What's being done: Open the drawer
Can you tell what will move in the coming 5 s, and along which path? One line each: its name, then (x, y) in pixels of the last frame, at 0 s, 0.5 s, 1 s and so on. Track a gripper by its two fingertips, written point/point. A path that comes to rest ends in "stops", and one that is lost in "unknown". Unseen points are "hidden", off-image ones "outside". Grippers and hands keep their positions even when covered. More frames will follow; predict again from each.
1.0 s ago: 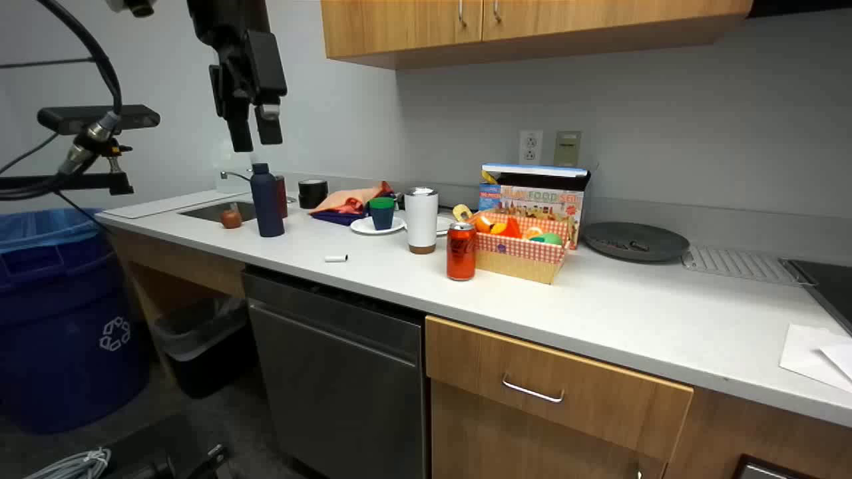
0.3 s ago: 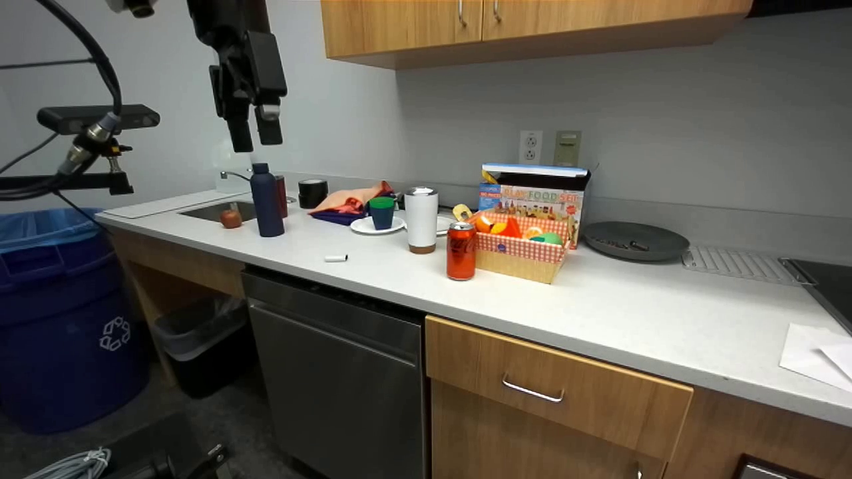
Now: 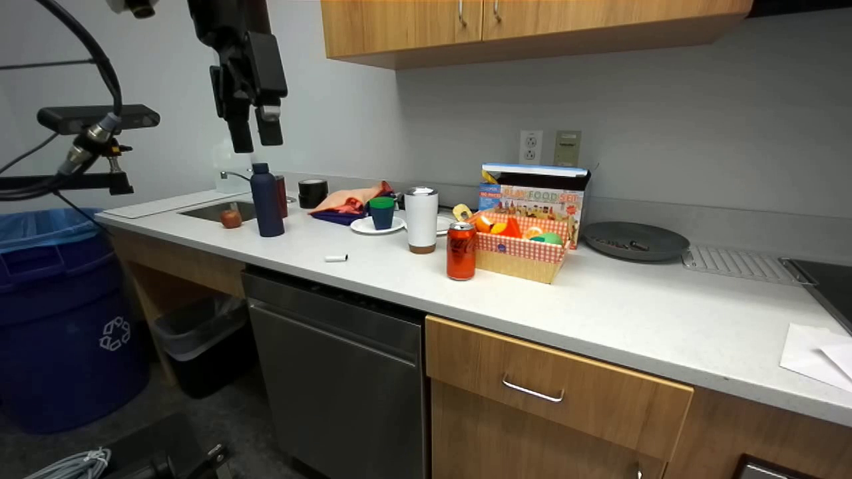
wooden drawer with metal handle: (551, 385) (551, 385) (551, 385) (551, 385) (551, 385) (551, 385) (551, 385) (551, 385) (551, 385) (551, 385) (546, 401)
gripper: (274, 143)/(248, 151) (331, 200)/(306, 193) (436, 299)/(412, 270) (458, 338)/(441, 304) (463, 341)/(448, 306) (513, 403)/(504, 355) (515, 415)/(516, 368) (526, 426)/(534, 380) (531, 442)/(543, 395) (528, 446)/(543, 400) (517, 475)/(535, 425)

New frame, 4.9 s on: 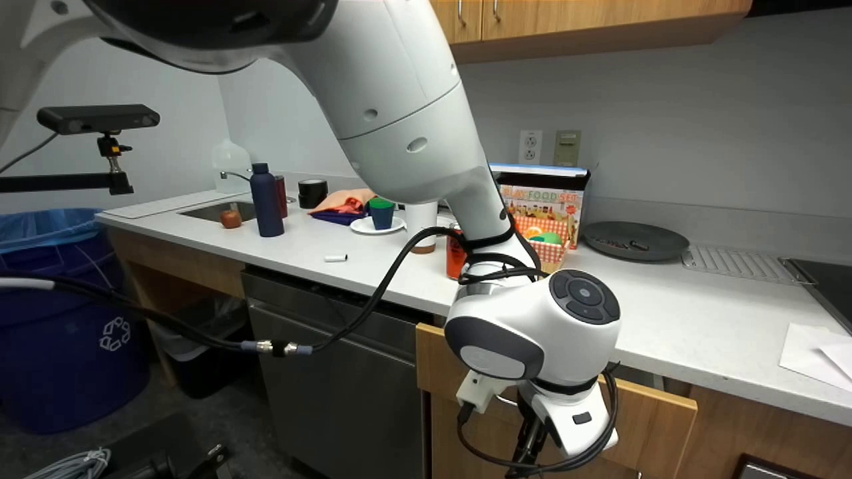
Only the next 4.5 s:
wooden drawer with metal handle: (549, 397) (539, 414) (519, 421) (509, 423) stops
gripper: (521, 463)/(538, 415) outside/(524, 460) outside outside outside outside/(550, 423) (557, 430)/(548, 353) (517, 288)/(507, 238) (514, 280)/(504, 230) (514, 280)/(504, 230)

